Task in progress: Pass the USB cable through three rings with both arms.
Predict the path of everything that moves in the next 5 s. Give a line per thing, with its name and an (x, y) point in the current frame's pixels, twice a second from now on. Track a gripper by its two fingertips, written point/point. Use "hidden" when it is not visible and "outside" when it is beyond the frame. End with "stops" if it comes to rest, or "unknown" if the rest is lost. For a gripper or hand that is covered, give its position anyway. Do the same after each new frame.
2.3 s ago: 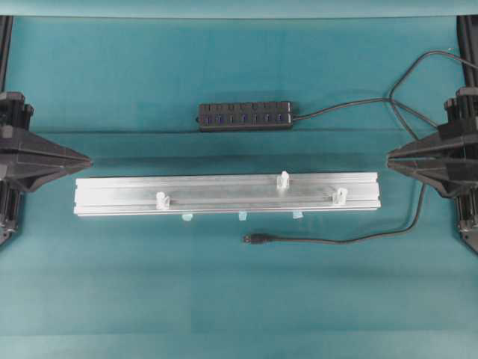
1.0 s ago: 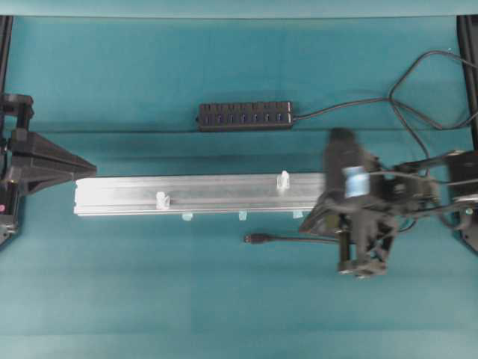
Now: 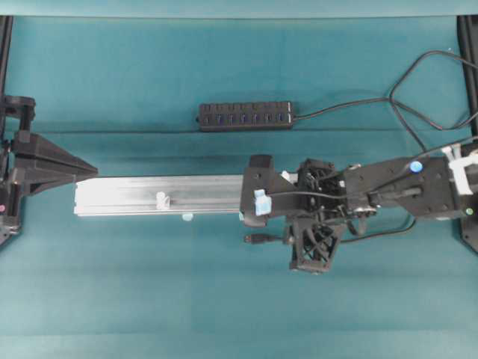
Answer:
black USB cable: (409, 133) (409, 133) (409, 133) (409, 133) (409, 133) (409, 133) (409, 132) (412, 129) (417, 122) (423, 116) (428, 110)
robot's right gripper: (285, 234)/(286, 225) (281, 256)/(283, 217) (272, 255)/(273, 218) (272, 256)/(273, 221) (274, 244)/(274, 235) (275, 240)/(275, 238) (275, 237)/(275, 235) (277, 240)/(277, 239) (300, 216)/(300, 214) (341, 198)/(341, 197) (385, 187)/(385, 186)

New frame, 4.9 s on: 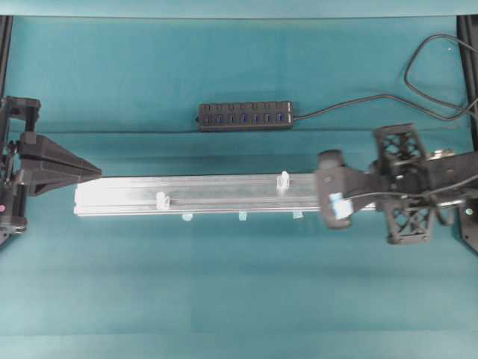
robot's left gripper: (98, 170)/(98, 172) (99, 170)/(99, 171) (99, 170)/(99, 172) (100, 170)/(100, 171) (106, 168)/(106, 169) (136, 168)/(136, 170) (206, 168)/(206, 169) (250, 170)/(250, 173) (273, 158)/(276, 202) (299, 172)/(303, 213) (319, 175)/(323, 216)
robot's right gripper: (376, 189)/(376, 187) (399, 185)/(399, 183) (393, 188)/(393, 187) (380, 191)/(380, 189) (365, 191)/(365, 190) (358, 194)/(358, 193) (353, 195)/(353, 194) (352, 196)/(352, 195) (349, 197)/(349, 195) stops

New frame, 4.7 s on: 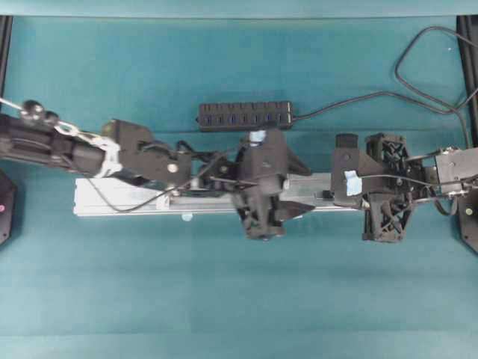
robot's left gripper: (313, 172)/(317, 213) (321, 176)/(326, 216) (325, 179)/(329, 213) (325, 181)/(328, 212) (327, 184)/(330, 209) (325, 194)/(326, 203) (326, 194)/(327, 203) (326, 188)/(329, 210) (331, 186)/(334, 217) (331, 194)/(332, 206) (329, 190)/(330, 202)

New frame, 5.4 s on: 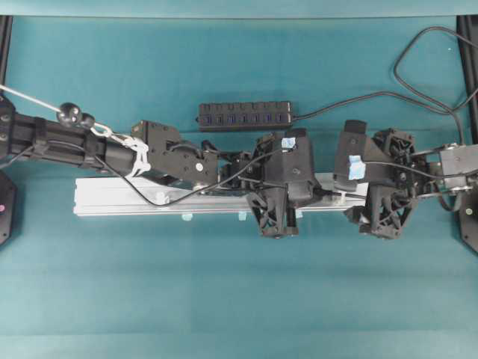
robot's left gripper: (323, 188)/(324, 200) (326, 183)/(326, 196) (320, 182)/(320, 195) (318, 183)/(318, 195) (313, 181)/(313, 193) (297, 167)/(297, 204) (251, 166)/(251, 203) (241, 162)/(240, 200) (239, 156)/(239, 194) (251, 157)/(252, 192) (274, 160)/(275, 191)
robot's right gripper: (346, 211)/(352, 175) (339, 208)/(345, 172) (327, 197)/(329, 184) (318, 193)/(318, 189) (316, 189)/(317, 186) (312, 185)/(312, 182) (312, 184)/(312, 181) (310, 184)/(311, 181) (289, 185)/(290, 182) (285, 185)/(285, 182) (284, 185)/(285, 182)

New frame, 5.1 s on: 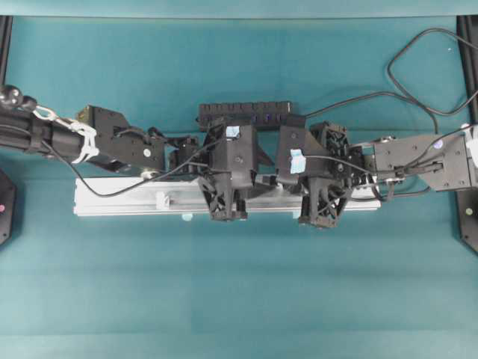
black USB cable: (412, 105) (410, 106) (409, 107) (405, 108) (398, 112) (397, 112) (397, 112) (397, 112) (398, 113) (398, 114) (393, 114)
robot's left gripper: (275, 163)/(276, 189) (275, 173)/(275, 185) (274, 173)/(275, 185) (245, 172)/(245, 184) (228, 166)/(229, 179) (228, 166)/(228, 179) (228, 166)/(228, 179) (216, 149)/(220, 189) (164, 147)/(166, 185) (135, 146)/(137, 184) (115, 151)/(116, 189)
robot's right gripper: (284, 185)/(285, 182) (284, 184)/(285, 181) (293, 194)/(296, 172) (285, 191)/(291, 153) (258, 185)/(264, 147) (244, 173)/(245, 168) (245, 172)/(245, 170) (242, 169)/(243, 167) (248, 189)/(248, 187) (246, 199)/(246, 197) (225, 196)/(225, 194)

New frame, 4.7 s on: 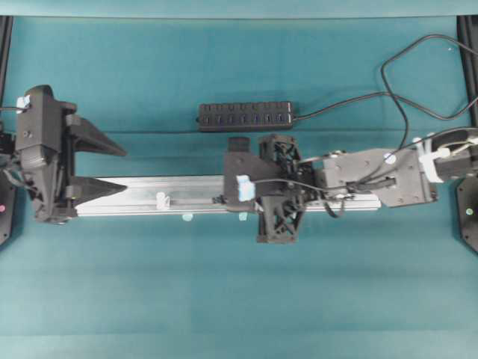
black USB cable: (397, 114) (390, 114) (384, 115) (379, 115) (376, 116) stops
robot's left gripper: (123, 150)/(124, 188) (115, 150)/(116, 189) (114, 153)/(116, 191) (112, 155)/(113, 192) (113, 154)/(114, 192) (111, 155)/(112, 193) (109, 156)/(111, 193) (109, 156)/(110, 193) (110, 172)/(110, 208) (139, 182)/(141, 215) (151, 185)/(153, 216)
robot's right gripper: (238, 198)/(238, 196) (217, 197)/(217, 195) (206, 202)/(206, 200) (194, 199)/(195, 197) (188, 199)/(188, 197) (184, 195)/(184, 193) (176, 196)/(176, 194) (173, 198)/(173, 196) (165, 199)/(166, 197) stops

